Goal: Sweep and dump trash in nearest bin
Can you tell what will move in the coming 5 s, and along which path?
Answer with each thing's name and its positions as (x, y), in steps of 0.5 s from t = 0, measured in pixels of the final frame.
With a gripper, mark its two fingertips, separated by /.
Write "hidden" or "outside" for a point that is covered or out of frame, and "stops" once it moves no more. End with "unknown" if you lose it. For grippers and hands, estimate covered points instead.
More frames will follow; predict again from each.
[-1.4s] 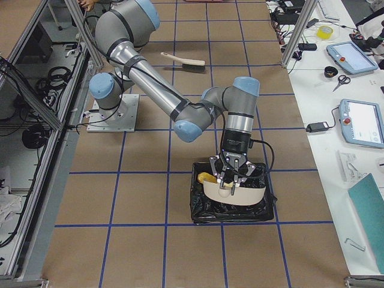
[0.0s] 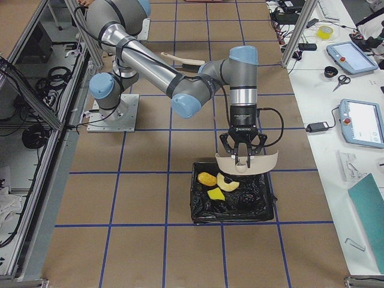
beige dustpan: (247, 164) (245, 149) (243, 134) (245, 117) (250, 100) (253, 84) (250, 71) (245, 66) (239, 63) (236, 61) (235, 62)
robot's right gripper: (238, 168)/(248, 169) (236, 152)/(246, 153) (231, 138)/(240, 140) (229, 120)/(236, 122) (229, 99)/(235, 101) (230, 82)/(235, 85) (228, 68)/(230, 72) (224, 59)/(225, 62) (218, 55)/(219, 59) stops

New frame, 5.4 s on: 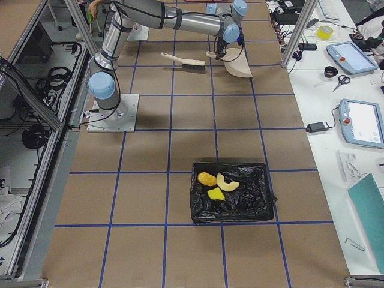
robot's right gripper: (216, 56)/(217, 59) (216, 56)/(216, 59) (215, 56)/(216, 59) (215, 53)/(216, 61) (219, 47)/(219, 57) (214, 36)/(214, 46) (198, 30)/(198, 40) (209, 28)/(210, 39) stops

